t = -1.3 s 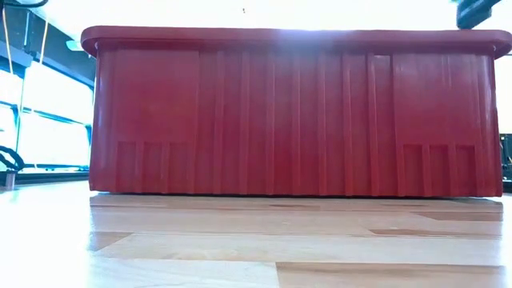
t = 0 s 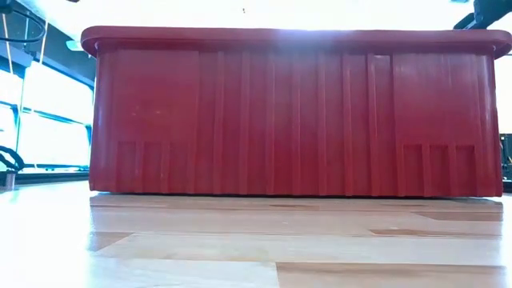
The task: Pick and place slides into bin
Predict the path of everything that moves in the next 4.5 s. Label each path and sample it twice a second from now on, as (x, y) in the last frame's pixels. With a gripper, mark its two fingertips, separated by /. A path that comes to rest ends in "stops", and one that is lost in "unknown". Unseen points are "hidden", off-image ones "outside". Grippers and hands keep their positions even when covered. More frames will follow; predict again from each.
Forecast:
left gripper: outside outside (99, 58)/(112, 53) (100, 66)/(113, 61) (100, 70)/(113, 66) stops
right gripper: (432, 53)/(453, 56) (432, 67)/(456, 71) (432, 80)/(459, 85) (432, 83)/(459, 88) (434, 80)/(453, 84) (436, 78)/(447, 81) stops

